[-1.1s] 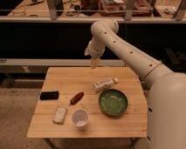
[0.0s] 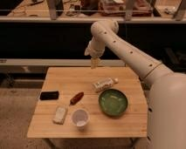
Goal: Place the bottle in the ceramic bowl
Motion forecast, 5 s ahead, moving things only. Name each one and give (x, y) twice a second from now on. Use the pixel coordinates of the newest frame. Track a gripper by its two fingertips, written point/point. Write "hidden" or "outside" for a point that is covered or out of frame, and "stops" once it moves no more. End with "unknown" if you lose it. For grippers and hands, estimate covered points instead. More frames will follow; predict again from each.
white labeled plastic bottle: (105, 84) (105, 84) (105, 84) (105, 84) (105, 84) (105, 85) (105, 85) (105, 85) (105, 83) (106, 80) (107, 77)
robot's right gripper: (93, 68)/(86, 55) (93, 68)/(86, 55) (93, 68)/(86, 55) (93, 68)/(86, 55) (95, 78)/(88, 66) (98, 94)/(92, 82) (99, 93)/(94, 81) (98, 89)/(96, 85) (98, 84)/(98, 83) (97, 81)/(96, 80) (99, 78)/(99, 77)

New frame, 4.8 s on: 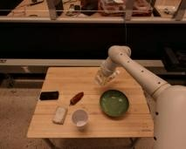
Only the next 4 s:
white labeled plastic bottle: (107, 77) (109, 76) (111, 83) (111, 85) (113, 88) (116, 91) (117, 94) (116, 95) (115, 96)
robot's right gripper: (99, 79)/(98, 78) (100, 78)/(99, 77) (101, 85)/(100, 84) (100, 88)/(100, 87) (102, 85)/(101, 84) (106, 89)/(105, 88) (110, 100)/(106, 92) (114, 106)/(103, 90) (114, 105)/(102, 90)

